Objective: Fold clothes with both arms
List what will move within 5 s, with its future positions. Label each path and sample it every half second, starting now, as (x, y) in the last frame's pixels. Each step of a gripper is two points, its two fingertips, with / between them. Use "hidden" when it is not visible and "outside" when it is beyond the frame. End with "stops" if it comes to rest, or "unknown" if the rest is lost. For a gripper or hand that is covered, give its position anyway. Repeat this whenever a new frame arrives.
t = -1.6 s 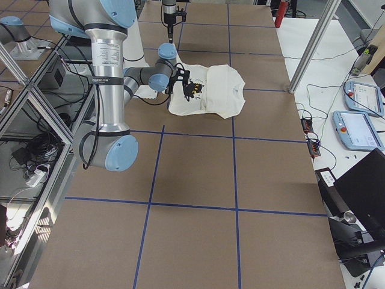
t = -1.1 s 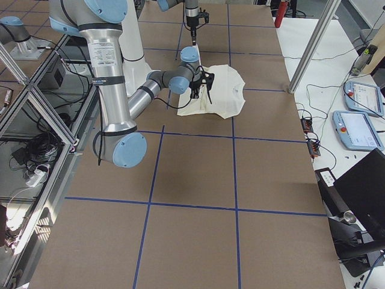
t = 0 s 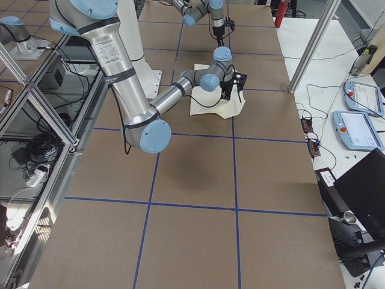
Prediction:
robot's left gripper: (222, 53)/(223, 53) (222, 51)/(223, 51) (215, 43)/(215, 43) (212, 39)/(212, 40) (210, 37)/(210, 37) (194, 33)/(194, 33) (191, 36)/(191, 36) (202, 38)/(202, 39) (218, 44)/(218, 45) (235, 51)/(235, 51) (241, 56)/(241, 56)
robot's right gripper: (231, 100)/(231, 101) (234, 99)/(234, 99) (226, 94)/(226, 94) (222, 91)/(222, 91) (222, 93)/(222, 93) (204, 92)/(204, 93) (206, 93)/(206, 93) (220, 96)/(220, 97) (228, 101)/(228, 101) (235, 104)/(235, 104) (239, 109)/(239, 109)

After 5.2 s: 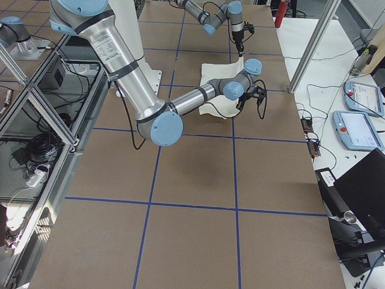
cream T-shirt: (223, 90) (222, 91) (222, 91) (222, 91) (222, 91) (222, 91) (222, 91) (215, 94) (205, 98) (198, 101) (198, 101)
robot's left gripper: (240, 57)/(240, 58) (236, 57)/(236, 57) (232, 55)/(233, 57) (230, 51)/(233, 56) (230, 49)/(232, 54) (229, 49)/(232, 54) (229, 48)/(232, 53) (229, 48)/(232, 53) (229, 48)/(231, 53) (225, 47)/(227, 51) (201, 60)/(205, 64)
robot's right gripper: (239, 109)/(239, 109) (237, 106)/(235, 110) (236, 98)/(231, 109) (218, 100)/(214, 111) (206, 106)/(203, 117) (205, 110)/(204, 114) (206, 111)/(206, 112) (194, 105)/(194, 105) (169, 110)/(169, 110) (164, 106)/(163, 111) (181, 92)/(178, 104)

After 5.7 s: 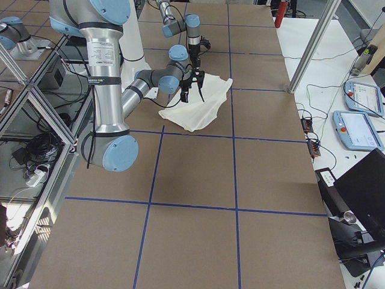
cream T-shirt: (197, 101) (197, 101) (198, 98) (199, 95) (203, 93) (216, 88) (229, 84) stops
robot's left gripper: (194, 69)/(197, 72) (194, 70)/(197, 73) (195, 72)/(196, 74) (196, 72)/(196, 72) (208, 62)/(208, 62) (235, 68)/(235, 68) (254, 65)/(254, 66) (256, 63)/(257, 65) (249, 52)/(250, 58) (235, 41)/(235, 47) (230, 39)/(230, 45)
robot's right gripper: (190, 89)/(187, 102) (191, 89)/(188, 102) (192, 89)/(188, 102) (192, 90)/(189, 103) (192, 91)/(189, 104) (195, 93)/(191, 106) (196, 95)/(192, 108) (199, 93)/(196, 105) (203, 84)/(201, 96) (200, 77)/(201, 88) (191, 77)/(196, 84)

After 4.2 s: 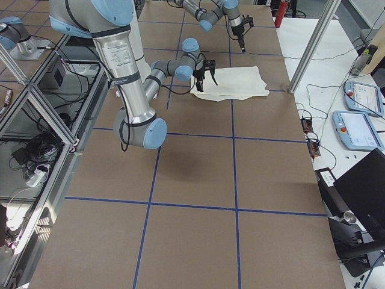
cream T-shirt: (229, 84) (229, 84) (229, 84) (229, 84) (229, 84) (229, 84) (226, 87) (223, 90) stops
robot's left gripper: (242, 46)/(243, 52) (231, 39)/(231, 45) (229, 39)/(229, 45) (229, 40)/(229, 46) (228, 41)/(228, 46) (228, 41)/(228, 46) (228, 42)/(228, 47) (228, 43)/(228, 49) (219, 48)/(220, 53) (196, 63)/(198, 68) (190, 72)/(192, 77)
robot's right gripper: (203, 80)/(202, 91) (196, 77)/(199, 86) (191, 79)/(196, 85) (192, 82)/(196, 85) (195, 84)/(195, 84) (199, 84)/(199, 85) (193, 99)/(193, 99) (189, 101)/(189, 104) (200, 88)/(201, 99) (203, 85)/(203, 96) (203, 85)/(203, 97)

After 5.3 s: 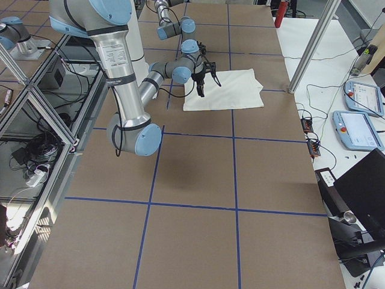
robot's left gripper: (190, 73)/(190, 76) (189, 73)/(189, 74) (188, 73)/(189, 75) (188, 74)/(188, 75) (188, 69)/(188, 69) stops
robot's right gripper: (203, 85)/(203, 97) (203, 85)/(203, 97) (203, 85)/(203, 97) (203, 85)/(203, 97) (203, 86)/(202, 97) (198, 88)/(193, 99) (197, 87)/(190, 96) (193, 89)/(185, 97) stops

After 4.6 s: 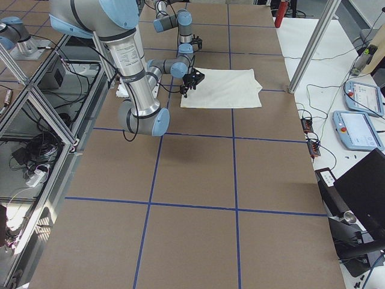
cream T-shirt: (221, 89) (221, 89) (221, 89) (221, 89) (220, 89) (220, 89) (220, 89) (221, 89) (220, 89) (214, 89) (205, 90)
robot's left gripper: (187, 69)/(187, 69) (187, 69)/(187, 69) (187, 69)/(187, 69) (187, 69)/(188, 69) (187, 69)/(188, 69) (187, 69)/(188, 69) (188, 69)/(188, 69) (188, 69)/(188, 69) (187, 69)/(187, 69) (184, 66)/(184, 66) (173, 64)/(173, 64)
robot's right gripper: (194, 90)/(186, 97) (194, 91)/(186, 98) (193, 92)/(185, 100) (191, 93)/(182, 100) (189, 92)/(181, 99) (189, 92)/(181, 98) (189, 93)/(185, 97) (190, 93)/(187, 96) (189, 92)/(189, 92) (181, 90)/(180, 90) (171, 83)/(171, 84)

